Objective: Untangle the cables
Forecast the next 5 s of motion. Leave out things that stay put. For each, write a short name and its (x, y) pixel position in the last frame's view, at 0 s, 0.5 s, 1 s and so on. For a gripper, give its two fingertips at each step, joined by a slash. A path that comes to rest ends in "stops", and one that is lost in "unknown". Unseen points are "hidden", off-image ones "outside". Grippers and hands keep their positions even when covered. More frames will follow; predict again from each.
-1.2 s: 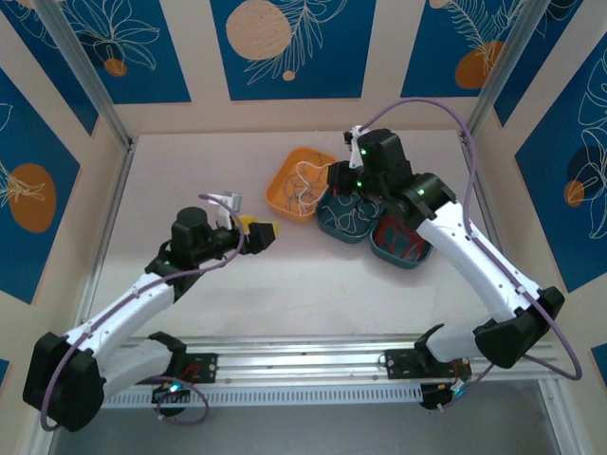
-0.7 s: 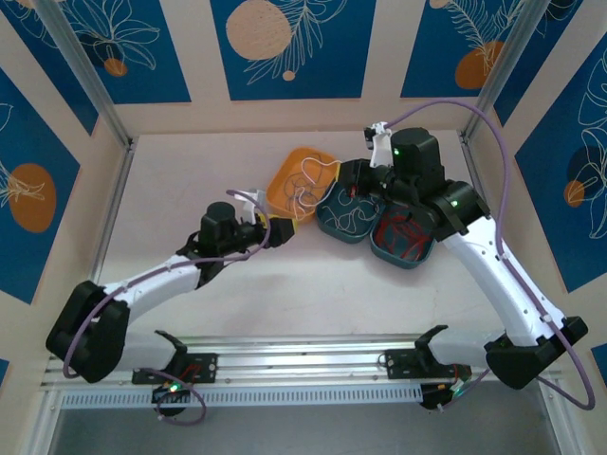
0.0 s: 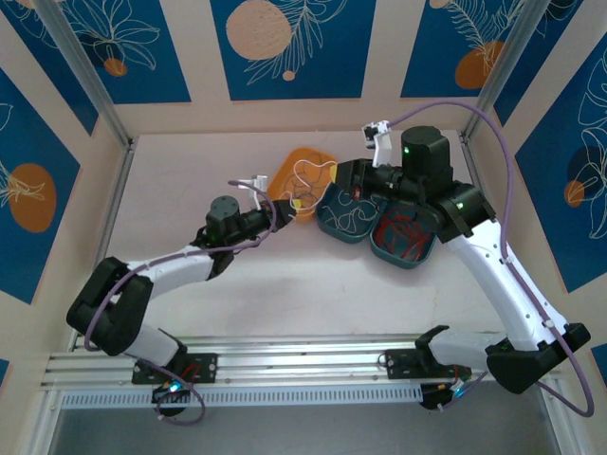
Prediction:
white cable: (308, 186) (347, 174) (365, 160) (362, 172) (360, 183) (357, 193) (354, 197) stops
robot's left gripper: (295, 203)/(300, 203) (285, 212)/(287, 212) (273, 215)/(293, 223) (249, 214)/(277, 220) (235, 218)/(266, 222) (233, 219)/(264, 223) (229, 221)/(260, 224) (225, 222)/(258, 225) (198, 225)/(234, 223) (158, 246)/(193, 234) (148, 244)/(183, 235)
robot's right gripper: (333, 170)/(333, 170) (384, 163)/(385, 163) (390, 146)/(391, 146) (384, 141)/(384, 141) (375, 169)/(375, 169) (376, 178)/(376, 178) (370, 186)/(371, 186) (366, 186)/(376, 186) (377, 187)/(401, 189) (401, 219)/(437, 228) (410, 216)/(444, 227)

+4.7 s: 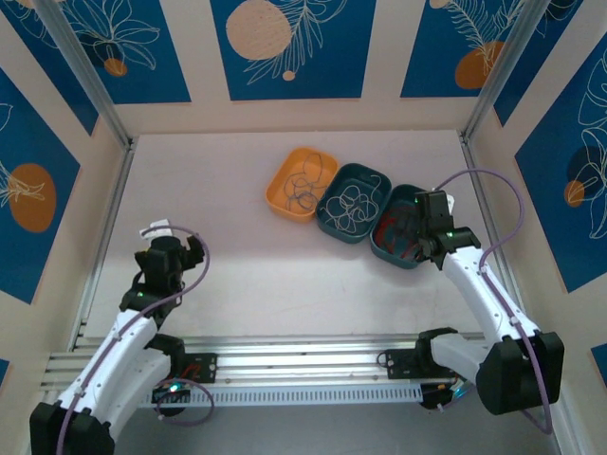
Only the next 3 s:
robot's left gripper: (153, 249)/(188, 238) (152, 240)/(186, 232) (167, 226)/(201, 223) (184, 212)/(216, 215) stops
robot's right gripper: (407, 223)/(443, 235) (409, 213)/(444, 222) (408, 211)/(442, 219) (405, 212)/(437, 219) (389, 214)/(421, 215) (390, 209)/(421, 211) (383, 212)/(413, 210)

